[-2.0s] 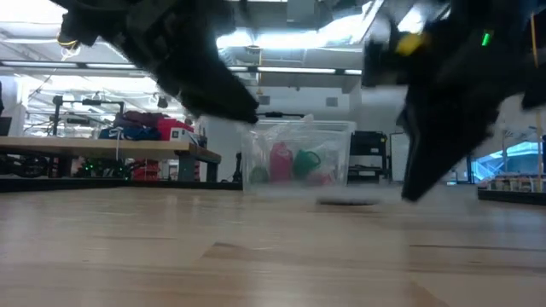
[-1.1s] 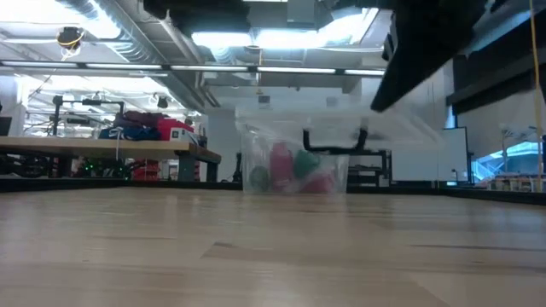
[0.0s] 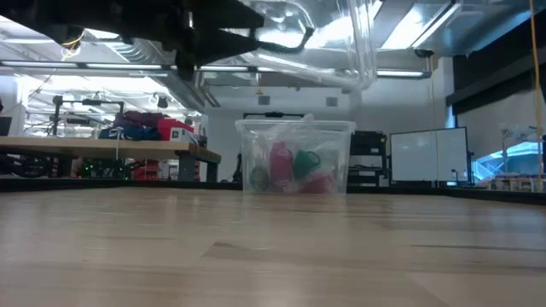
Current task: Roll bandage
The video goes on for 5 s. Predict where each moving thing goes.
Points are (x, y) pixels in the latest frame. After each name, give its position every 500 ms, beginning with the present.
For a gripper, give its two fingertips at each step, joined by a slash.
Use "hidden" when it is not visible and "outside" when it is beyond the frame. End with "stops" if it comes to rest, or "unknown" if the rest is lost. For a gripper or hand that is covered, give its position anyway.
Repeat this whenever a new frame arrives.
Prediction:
clear plastic lid with black handle: (305, 30) (303, 9) (303, 7) (303, 6) (309, 5) (299, 7) (271, 12) (281, 12) (287, 15) (279, 33) (272, 64)
robot's left gripper: (256, 44)/(262, 25) (256, 11)/outside (268, 21)/outside outside outside outside (235, 5)/(235, 5) (270, 2)/(270, 2) outside (261, 19)/(261, 20) (259, 66)/(259, 66)
robot's right gripper: outside outside outside outside outside outside (357, 18)/(356, 21) (310, 35)/(311, 41) (282, 56)/(284, 62) (334, 47)/(337, 51) (364, 89)/(368, 90)

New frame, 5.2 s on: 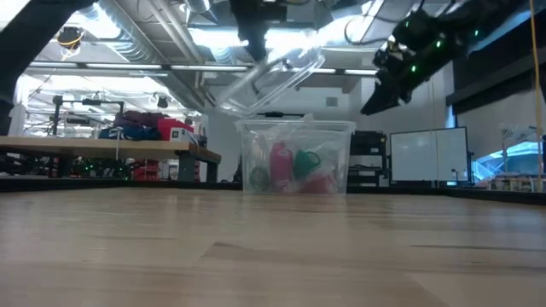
clear plastic lid with black handle: (270, 77) (278, 86) (285, 103) (289, 111) (289, 117) (289, 119) (289, 119) (289, 119) stops
robot's left gripper: (262, 71)/(261, 71) (273, 88)/(273, 88) (279, 96)/(279, 97) (284, 105)/(284, 106) (286, 109)/(286, 109) (287, 109)/(289, 110) (283, 81)/(284, 79) (262, 106)/(264, 104) (257, 136)/(258, 134) (256, 73)/(257, 71) (233, 42)/(233, 42)
robot's right gripper: (361, 112)/(366, 113) (348, 130)/(353, 133) (347, 129)/(351, 131) (346, 128)/(350, 131) (349, 132)/(354, 134) (357, 116)/(362, 118) (337, 97)/(340, 101) (327, 123)/(330, 126) (328, 127)/(331, 130) (325, 90)/(328, 94) (356, 44)/(356, 44)

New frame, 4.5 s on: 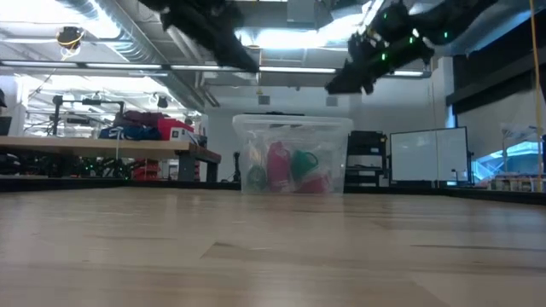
robot's left gripper: (256, 73)/(257, 71) (233, 42)/(233, 42) (188, 67)/(188, 67) (176, 72)/(176, 71) (161, 76)/(161, 75) (158, 63)/(158, 62) (158, 62)/(158, 62) (159, 64)/(158, 63) (149, 64)/(149, 64) (149, 72)/(148, 71) (148, 79)/(148, 79)
robot's right gripper: (325, 90)/(328, 94) (356, 44)/(356, 44) (387, 48)/(387, 48) (404, 35)/(403, 37) (418, 55)/(417, 57) (427, 67)/(426, 69) (422, 74)/(421, 75) (417, 96)/(417, 97) stops

